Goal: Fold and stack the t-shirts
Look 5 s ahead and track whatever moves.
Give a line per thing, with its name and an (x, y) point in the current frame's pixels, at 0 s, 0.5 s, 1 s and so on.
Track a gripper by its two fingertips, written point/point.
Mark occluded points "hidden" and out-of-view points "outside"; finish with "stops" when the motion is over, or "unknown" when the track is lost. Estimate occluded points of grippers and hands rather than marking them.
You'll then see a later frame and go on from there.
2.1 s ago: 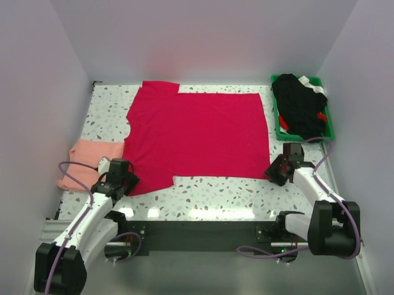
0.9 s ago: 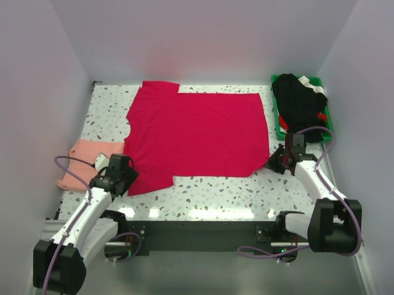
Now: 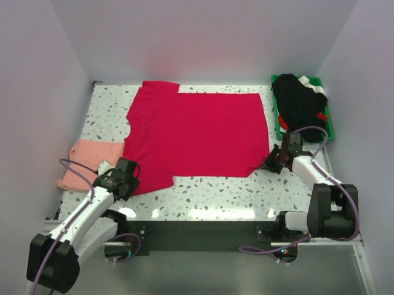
red t-shirt: (193, 136) (193, 136) (194, 132) (195, 127) (196, 124) (196, 122) stops
robot's left gripper: (129, 192)/(135, 185) (132, 189)/(132, 189) (131, 170)/(131, 170) (135, 140)/(135, 140) (138, 127)/(138, 127) (136, 121)/(136, 121) (136, 119)/(136, 119) (138, 115)/(138, 115) (139, 112)/(139, 112) (137, 111)/(143, 105) (127, 133)/(132, 126)
robot's right gripper: (260, 166)/(260, 166) (260, 166)/(260, 166) (261, 164)/(261, 164) (260, 144)/(260, 144) (259, 135)/(259, 135) (262, 132)/(262, 132) (265, 130)/(265, 130) (267, 129)/(267, 129) (268, 130)/(268, 130) (266, 124)/(269, 129) (249, 126)/(255, 131)

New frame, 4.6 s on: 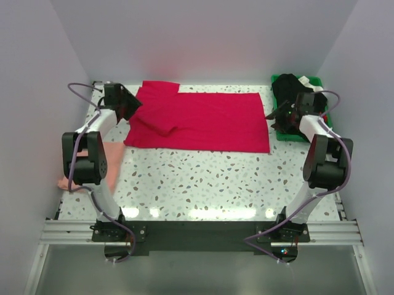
red t-shirt: (196, 120) (196, 120) (196, 120) (196, 120) (196, 120) (196, 120) (196, 120) (196, 120) (195, 129) (195, 143) (195, 143)
robot's left gripper: (134, 112)/(142, 104) (128, 145)/(131, 140) (122, 158)/(124, 153) (122, 154)/(126, 146) (125, 150)/(129, 142) (125, 144)/(125, 142) (124, 141)/(124, 140) (123, 139)/(124, 139) (118, 149)/(118, 149) (112, 169)/(119, 157) (141, 159)/(145, 156)
robot's right gripper: (266, 118)/(271, 125) (243, 135)/(249, 139) (243, 138)/(249, 141) (244, 139)/(250, 142) (246, 144)/(251, 148) (252, 149)/(258, 153) (257, 149)/(264, 154) (266, 148)/(266, 148) (272, 158)/(272, 158) (269, 162)/(279, 170) (244, 154)/(256, 157)

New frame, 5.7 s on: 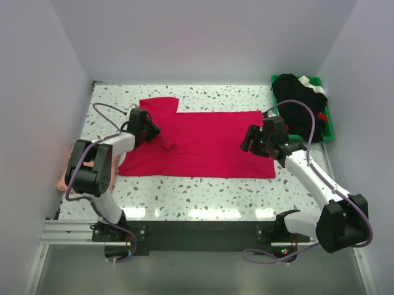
robot's left gripper: (157, 134)/(161, 131) (152, 127)/(160, 121) (150, 151)/(158, 144) (155, 142)/(163, 135) (158, 127)/(166, 120) (144, 103)/(152, 96) (136, 94)/(146, 90) (141, 99)/(152, 95) (142, 101)/(152, 97) (142, 101)/(150, 98) (150, 99)/(151, 98)
robot's right gripper: (241, 147)/(252, 150) (240, 144)/(251, 147) (239, 145)/(251, 147) (240, 147)/(251, 149) (240, 147)/(252, 149) (239, 136)/(250, 139) (238, 122)/(249, 125) (243, 120)/(253, 124) (245, 118)/(256, 122) stops

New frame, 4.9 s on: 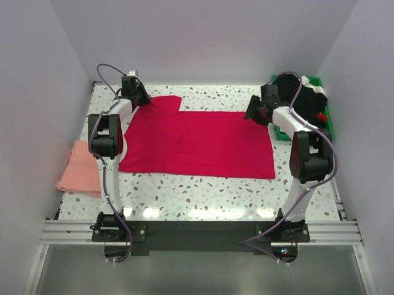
robot's left gripper: (148, 100)/(150, 99) (153, 97)/(153, 97) (154, 95)/(155, 95) (155, 95)/(155, 95) (155, 94)/(155, 94) (152, 83)/(153, 82) (147, 91)/(147, 91) (141, 109)/(141, 109) (138, 117)/(138, 117) (134, 133)/(140, 127) (142, 133)/(149, 128)
robot's right gripper: (246, 118)/(256, 122) (255, 109)/(264, 113) (258, 109)/(266, 112) (260, 112)/(265, 113) (263, 113)/(263, 113) (268, 109)/(268, 109) (271, 115)/(271, 115) (272, 131)/(272, 131) (270, 143)/(270, 143) (268, 141)/(274, 145) (262, 144)/(268, 148)

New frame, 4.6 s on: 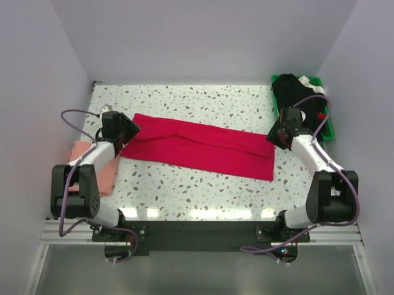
robot's left gripper: (132, 134)/(139, 127) (148, 137)/(156, 130) (148, 137)/(157, 129) (147, 139)/(154, 134) (149, 139)/(151, 136) (150, 136)/(150, 136) (150, 135)/(150, 135) (149, 136)/(154, 133) (150, 136)/(154, 133) (151, 135)/(151, 135) (147, 141)/(155, 134)
robot's right gripper: (268, 139)/(275, 143) (260, 152)/(266, 156) (260, 153)/(266, 158) (262, 153)/(269, 158) (261, 156)/(267, 160) (263, 158)/(264, 159) (264, 157)/(265, 158) (262, 153)/(268, 158) (262, 155)/(267, 160) (265, 154)/(265, 154) (266, 153)/(266, 153)

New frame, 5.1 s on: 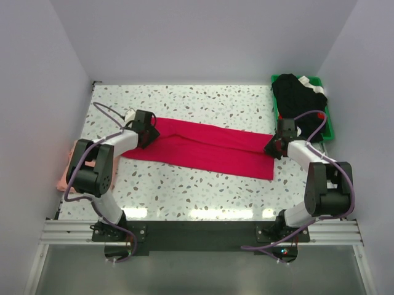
red t-shirt: (197, 147) (199, 146) (199, 146) (199, 146) (199, 146) (199, 147) (199, 147) (197, 146) (188, 146) (184, 147) (188, 152)
robot's left gripper: (148, 142)/(156, 135) (152, 139)/(156, 135) (153, 134)/(153, 134) (150, 131)/(150, 131) (148, 134)/(148, 134) (144, 140)/(150, 136) (147, 134)/(152, 130) (153, 129)/(157, 126) (164, 107)/(177, 102) (176, 93)/(188, 88) (161, 108)/(167, 104)
robot's right gripper: (266, 153)/(266, 153) (266, 152)/(266, 152) (267, 152)/(267, 152) (269, 151)/(269, 151) (269, 153)/(269, 153) (265, 155)/(270, 159) (251, 144)/(260, 147) (251, 154)/(259, 157) (204, 179)/(212, 182) (194, 178)/(204, 179) (210, 175)/(222, 174)

